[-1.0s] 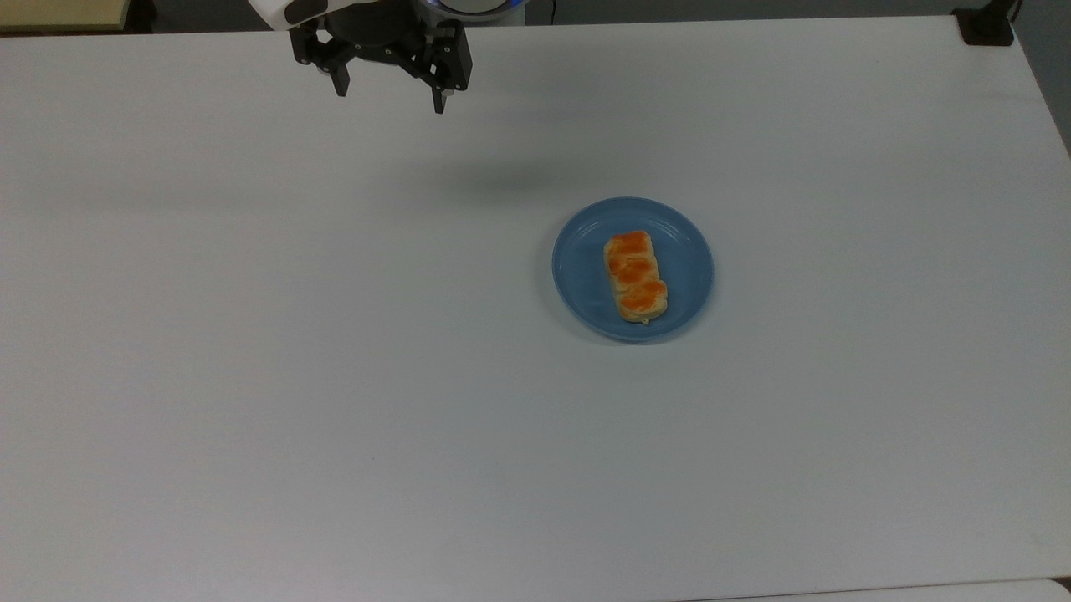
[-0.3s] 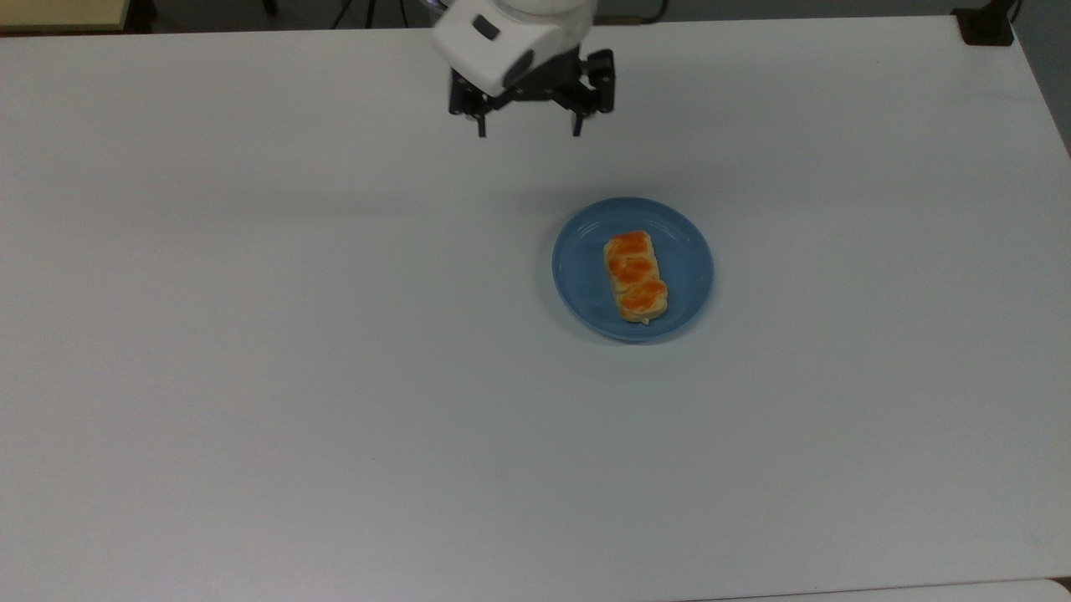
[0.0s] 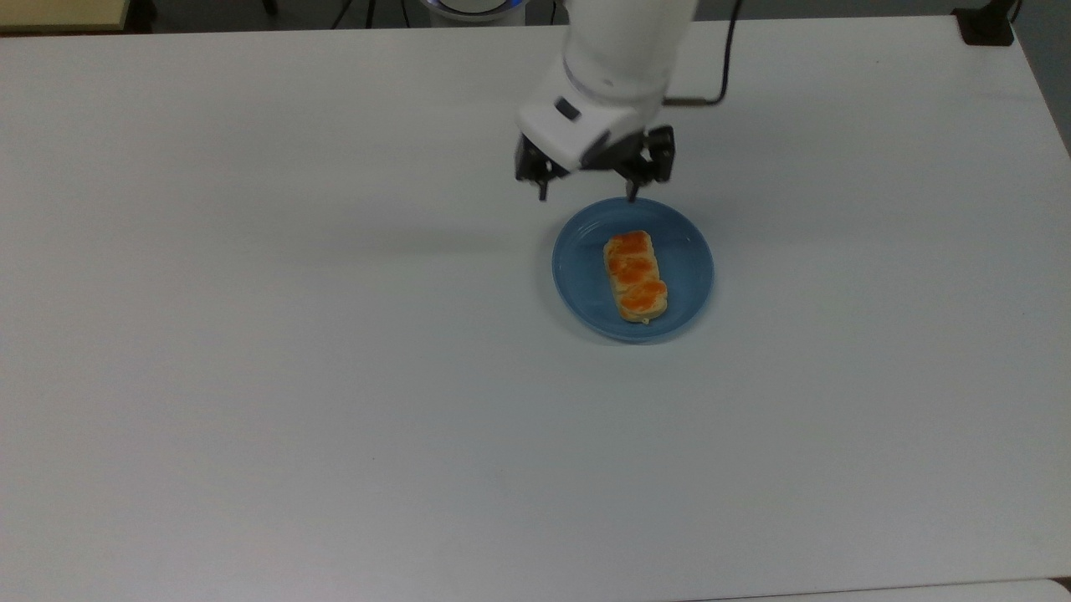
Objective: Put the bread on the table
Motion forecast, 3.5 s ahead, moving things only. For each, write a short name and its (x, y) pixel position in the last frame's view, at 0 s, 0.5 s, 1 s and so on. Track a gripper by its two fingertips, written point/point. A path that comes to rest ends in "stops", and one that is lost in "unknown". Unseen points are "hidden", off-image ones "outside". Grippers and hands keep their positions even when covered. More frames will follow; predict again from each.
golden brown bread: (636, 276) (635, 276) (626, 274) (559, 207) (467, 158) (408, 176) stops
gripper: (545, 186)/(626, 187) (598, 257)/(668, 257) (619, 266)/(649, 266) (605, 225)/(619, 225) (454, 141)/(468, 140) (402, 162)/(418, 161) (369, 169)/(441, 167) (388, 91)/(477, 96)

